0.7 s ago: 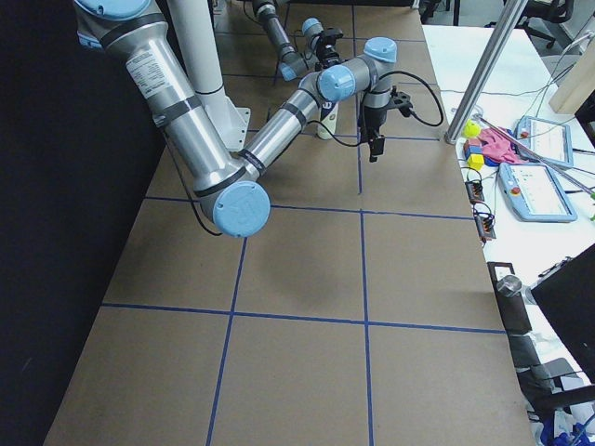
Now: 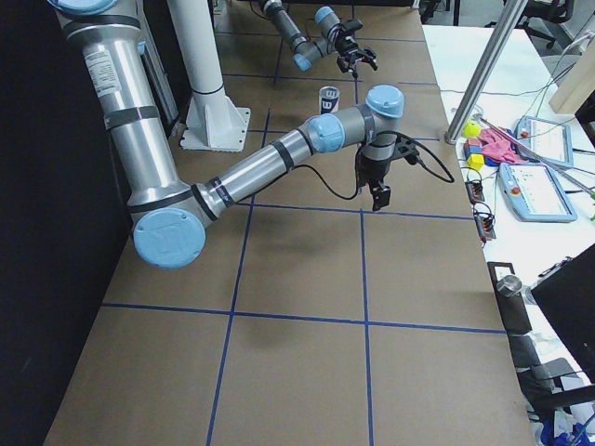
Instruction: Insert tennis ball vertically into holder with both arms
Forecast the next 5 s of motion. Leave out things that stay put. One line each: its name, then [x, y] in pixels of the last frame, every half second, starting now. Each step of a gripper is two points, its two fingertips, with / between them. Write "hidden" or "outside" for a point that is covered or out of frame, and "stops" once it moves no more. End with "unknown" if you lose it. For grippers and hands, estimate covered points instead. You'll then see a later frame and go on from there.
robot's left gripper: [380, 71]/[362, 79] [390, 60]/[375, 71] [390, 49]/[379, 62] [391, 33]/[378, 47] [382, 1]/[373, 13] outside/[354, 0] outside/[340, 2] stops
robot's right gripper: [360, 196]/[374, 218] [338, 238]/[353, 264] [320, 256]/[334, 284] [316, 259]/[329, 289] [316, 280]/[327, 310] [322, 284]/[330, 315] stops

